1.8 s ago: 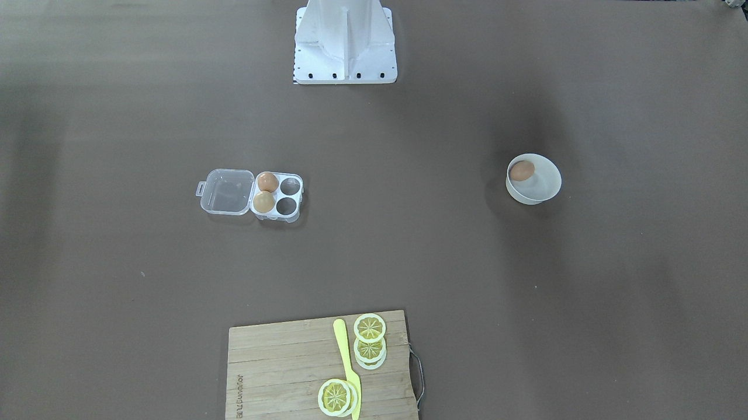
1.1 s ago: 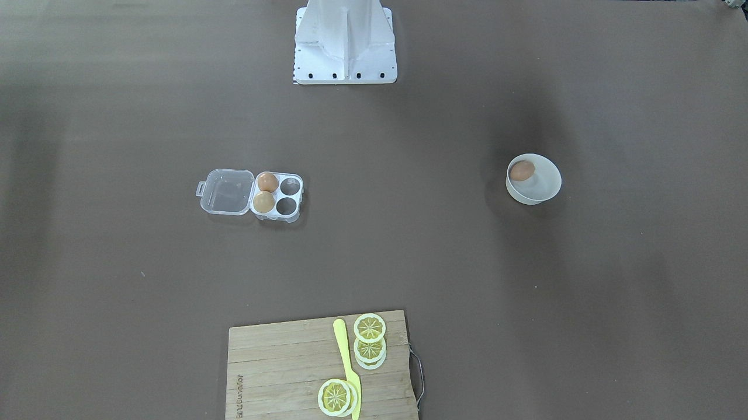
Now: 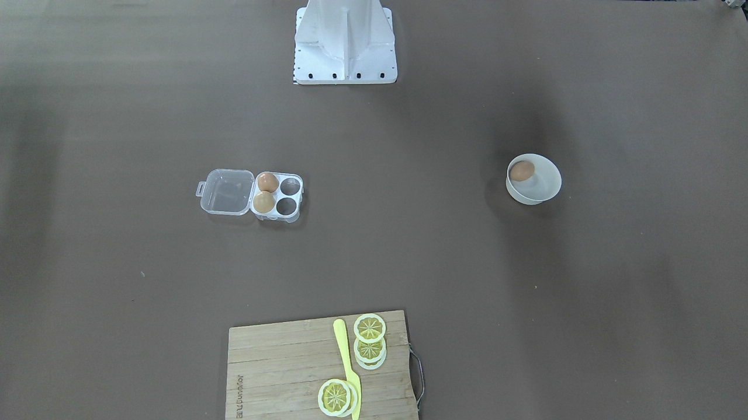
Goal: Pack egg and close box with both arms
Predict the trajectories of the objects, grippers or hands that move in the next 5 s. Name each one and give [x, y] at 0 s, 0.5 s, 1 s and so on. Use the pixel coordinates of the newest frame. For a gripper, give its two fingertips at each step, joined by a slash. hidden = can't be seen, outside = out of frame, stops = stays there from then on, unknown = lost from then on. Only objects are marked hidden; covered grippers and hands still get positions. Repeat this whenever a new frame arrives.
robot's left gripper: outside outside outside outside outside outside/[724, 171] [742, 168]/[703, 176] [695, 167]/[658, 176] [654, 162]/[620, 172] [606, 160]/[575, 169] [569, 161]/[545, 165]
robot's right gripper: outside outside outside outside outside outside outside outside [60, 148]/[7, 150] [102, 148]/[51, 149] [118, 147]/[67, 149]

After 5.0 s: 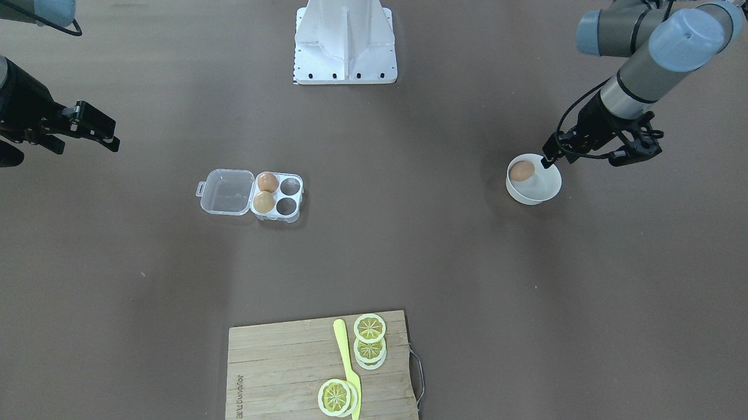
robot's left gripper: [569, 161]/[545, 165] [555, 167]/[531, 171] [551, 171]/[527, 175] [551, 172]/[526, 177] [547, 171]/[522, 175] [541, 170]/[515, 175] [536, 171]/[511, 177] [539, 170]/[513, 178] [539, 170]/[514, 179] [534, 168]/[508, 177] [531, 166]/[506, 175]
robot's right gripper: [118, 147]/[67, 149] [129, 145]/[78, 147] [131, 144]/[81, 146] stops

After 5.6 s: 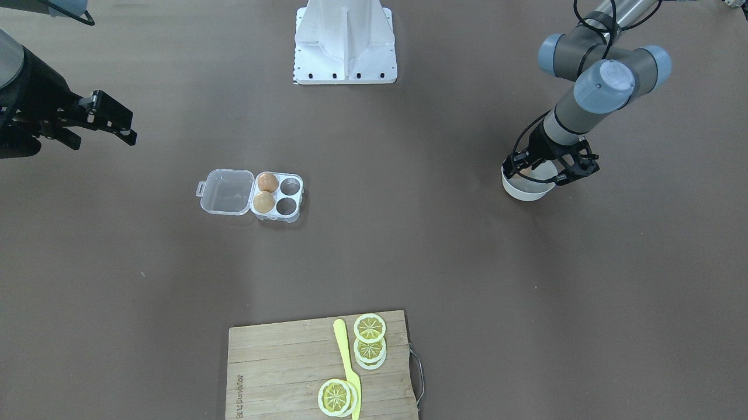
brown egg: [527, 168] [529, 168] [525, 170] [512, 175] [499, 181] [463, 183] [409, 181] [356, 177] [303, 172] [287, 173] [289, 178]
robot's left gripper: [529, 168]/[508, 175] [529, 167]/[508, 175] [539, 171]/[517, 179] [550, 172]/[529, 180] [525, 175]/[504, 183] [466, 178]/[444, 188] [409, 184]/[388, 192] [347, 175]/[327, 179] [290, 174]/[269, 176] [295, 187]/[275, 190] [302, 188]/[282, 191]

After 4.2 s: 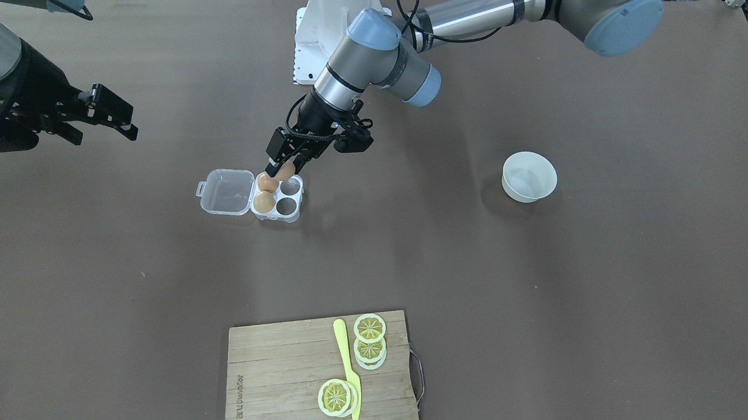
brown egg: [285, 170] [288, 175] [290, 180] [291, 184] [285, 189] [285, 200] stops
robot's left gripper: [288, 181]/[267, 183] [298, 188]/[278, 191] [301, 187]/[281, 189] [298, 185]/[279, 188] [299, 184]/[276, 187] [303, 182]/[275, 186] [301, 182]/[273, 185] [295, 199]/[286, 201] [308, 220]/[308, 220] [336, 228]/[336, 228] [363, 230]/[363, 230]
robot's right gripper: [136, 136]/[85, 140] [136, 136]/[85, 140] [135, 136]/[84, 140] [135, 136]/[84, 140] [136, 135]/[85, 139] [136, 135]/[85, 139] [135, 135]/[84, 139] [137, 134]/[86, 138] [147, 137]/[95, 143] [189, 190]/[142, 196] [254, 218]/[214, 220]

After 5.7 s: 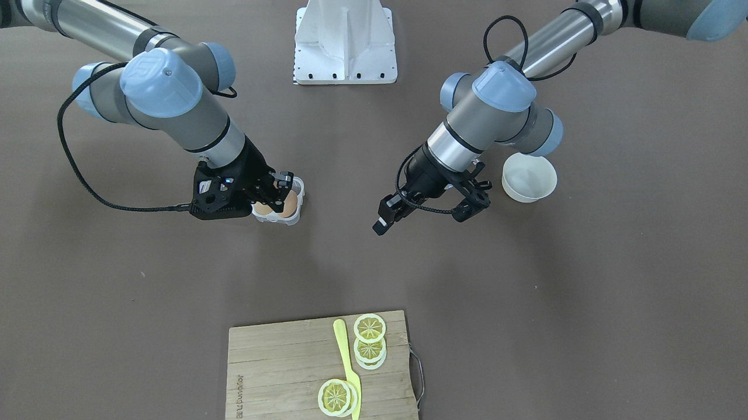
robot's left gripper: [377, 233]/[377, 233] [378, 233]/[378, 233] [378, 234]/[378, 234] [378, 234]/[378, 234] [378, 234]/[378, 234] [379, 234]/[379, 234] [379, 235]/[379, 235] [379, 235]/[379, 235] [377, 238]/[377, 238] [361, 234]/[361, 234] [350, 217]/[345, 219]
robot's right gripper: [280, 210]/[280, 210] [279, 215]/[279, 215] [273, 221]/[273, 221] [276, 218]/[276, 218] [278, 216]/[278, 216] [279, 216]/[279, 216] [271, 223]/[271, 223] [227, 226]/[227, 226] [180, 226]/[180, 226] [163, 221]/[163, 221] [179, 209]/[162, 213]

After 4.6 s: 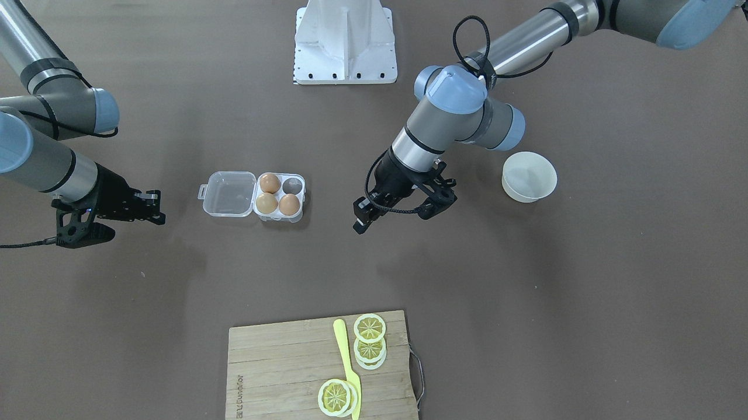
robot's left gripper: [358, 232]/[358, 232] [349, 213]/[341, 216] [325, 196]/[325, 196] [319, 203]/[319, 203] [318, 208]/[318, 208] stops
robot's right gripper: [164, 220]/[164, 220] [181, 207]/[161, 212] [188, 199]/[151, 209] [189, 198]/[152, 208] [194, 195]/[158, 202] [201, 186]/[169, 192] [198, 183]/[184, 189] [203, 185]/[190, 191] [211, 185]/[198, 191] stops

